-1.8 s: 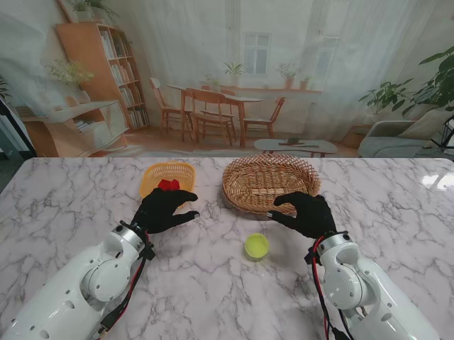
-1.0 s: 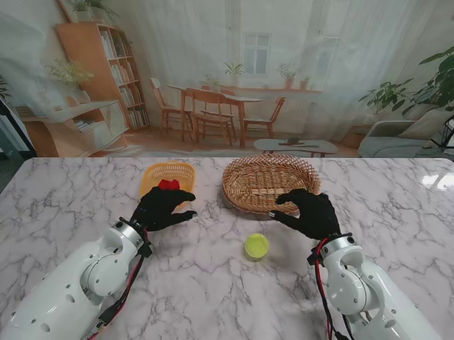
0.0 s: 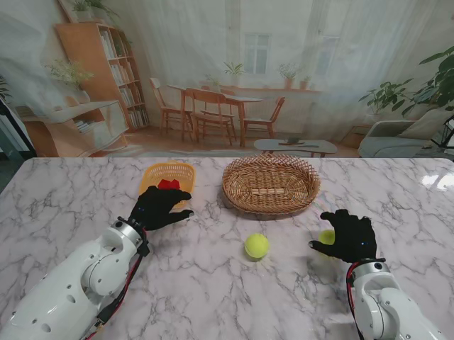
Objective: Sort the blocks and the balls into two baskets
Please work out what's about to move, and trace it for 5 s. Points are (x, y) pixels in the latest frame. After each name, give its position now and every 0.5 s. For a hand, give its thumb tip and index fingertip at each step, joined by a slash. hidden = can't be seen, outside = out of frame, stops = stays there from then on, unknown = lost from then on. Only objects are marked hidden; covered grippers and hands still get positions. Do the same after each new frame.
yellow tennis ball: (329, 242) (329, 242) (331, 243) (332, 237) (319, 218) (287, 191) (282, 175) (283, 177) (287, 188) (296, 191) hidden
right robot hand: (309, 244)/(321, 216) (310, 251)/(323, 225) (316, 253)/(322, 230) (318, 245)/(322, 225) (305, 227)/(307, 206) (276, 201)/(275, 181) (271, 186)/(270, 167) (273, 186)/(272, 170) (269, 188)/(269, 170) (266, 188)/(266, 166) (258, 215)/(257, 189)

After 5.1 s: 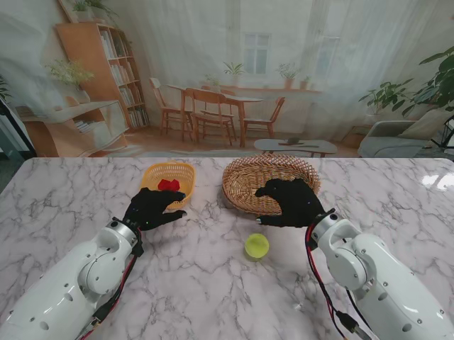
yellow tennis ball: (257, 246) (257, 246) (257, 246) (255, 245) (259, 242) (261, 235) (261, 215) (261, 189) (265, 177) stops
right robot hand: (257, 220)/(255, 193) (248, 249)/(244, 222) (247, 259)/(244, 232) (246, 260)/(243, 234) (250, 254)/(245, 232) (252, 246)/(247, 224) (251, 228)/(246, 205) (252, 202)/(248, 180) (257, 189)/(254, 168) (260, 184)/(257, 166) (254, 180)/(253, 163)

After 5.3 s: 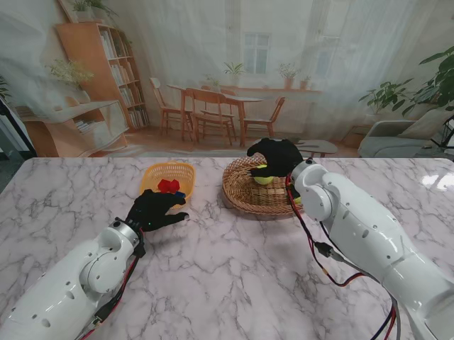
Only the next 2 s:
left robot hand: (189, 216)/(185, 201) (189, 215)/(188, 195) (194, 212)/(196, 186) (194, 214)/(194, 197) (193, 209)/(192, 191)
right robot hand: (248, 172)/(248, 153) (232, 186)/(229, 161) (229, 209)/(226, 181) (234, 220)/(234, 197) (235, 216)/(234, 193)

